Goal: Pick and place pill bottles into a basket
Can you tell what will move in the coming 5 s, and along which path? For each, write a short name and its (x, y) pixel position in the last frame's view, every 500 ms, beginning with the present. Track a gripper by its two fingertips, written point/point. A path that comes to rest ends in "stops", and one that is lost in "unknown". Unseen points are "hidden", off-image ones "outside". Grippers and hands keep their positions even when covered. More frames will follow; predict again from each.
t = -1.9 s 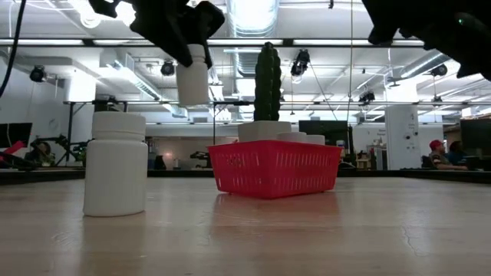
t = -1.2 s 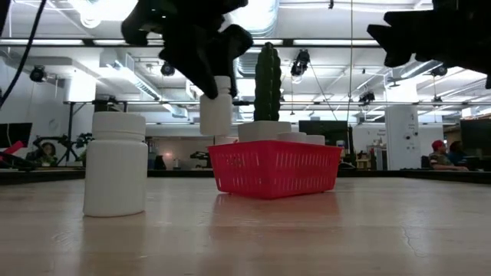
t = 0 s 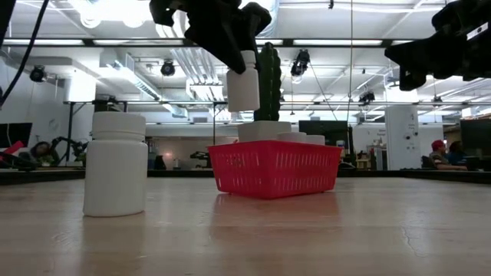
white pill bottle: (243, 81) (238, 86) (252, 102) (257, 111) (265, 120) (267, 129) (269, 137) (271, 144) (272, 147) (271, 149) (271, 155)
robot's left gripper: (253, 70)/(242, 69) (249, 72)/(237, 71) (263, 87)/(253, 86) (267, 97)/(258, 97) (275, 105)/(265, 105) (275, 123)/(265, 123) (278, 123)/(268, 124) (282, 129)/(271, 129) stops

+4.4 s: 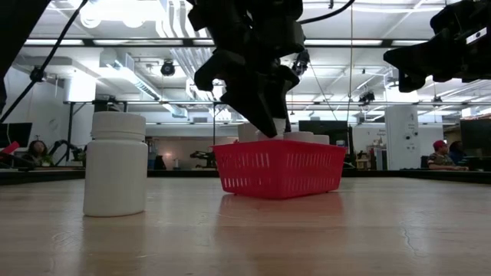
white pill bottle: (272, 148) (271, 153) (270, 159) (270, 163) stops
robot's left gripper: (282, 130)/(270, 132) (283, 130)/(270, 132) (273, 116)/(258, 117) (229, 100)/(203, 95) (180, 85)/(141, 75) (137, 76)/(83, 59) (142, 107)/(95, 99) (158, 107)/(113, 99) (154, 126)/(108, 121) (159, 133)/(111, 128) (151, 151)/(103, 148)

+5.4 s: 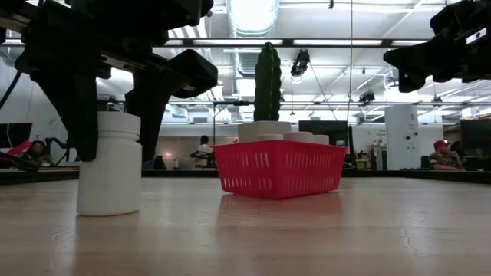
white pill bottle: (110, 164) (133, 136) (185, 102) (222, 100) (238, 107) (237, 131) (235, 140) (243, 158) (243, 163) stops
robot's left gripper: (143, 150)/(105, 148) (165, 121)/(130, 116) (210, 91)/(186, 86) (240, 89)/(222, 86) (252, 99)/(237, 98) (249, 124)/(234, 124) (247, 131)/(232, 132) (246, 134)/(229, 137) (244, 134)/(227, 138) (229, 119)/(210, 121) (204, 95)/(171, 94)

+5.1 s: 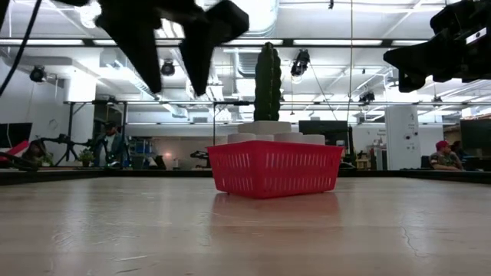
white pill bottle: hidden hidden hidden hidden hidden hidden hidden hidden (17, 106) (88, 105) (165, 104)
robot's left gripper: (197, 89)/(162, 86) (110, 41)/(31, 20) outside outside outside outside outside outside (70, 97)/outside (178, 78)/(139, 73) (233, 94)/(211, 92)

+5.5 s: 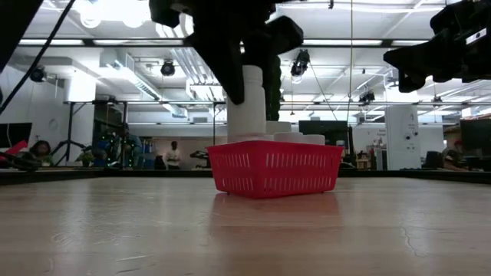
white pill bottle: (246, 103) (252, 111) (257, 119) (263, 127) (264, 150) (262, 163) stops
robot's left gripper: (258, 102)/(239, 101) (268, 105)/(252, 104) (267, 117)/(251, 117) (272, 119)/(255, 120) (275, 119)/(253, 120) (275, 70)/(256, 66) (256, 67)/(242, 65) (215, 56)/(206, 53) (189, 55)/(184, 51) (150, 17)/(148, 16) outside

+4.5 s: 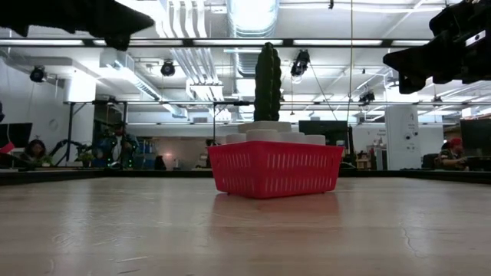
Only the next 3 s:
robot's left gripper: (150, 17)/(148, 16) outside outside (115, 40)/(115, 39) (117, 43)/(116, 43) stops

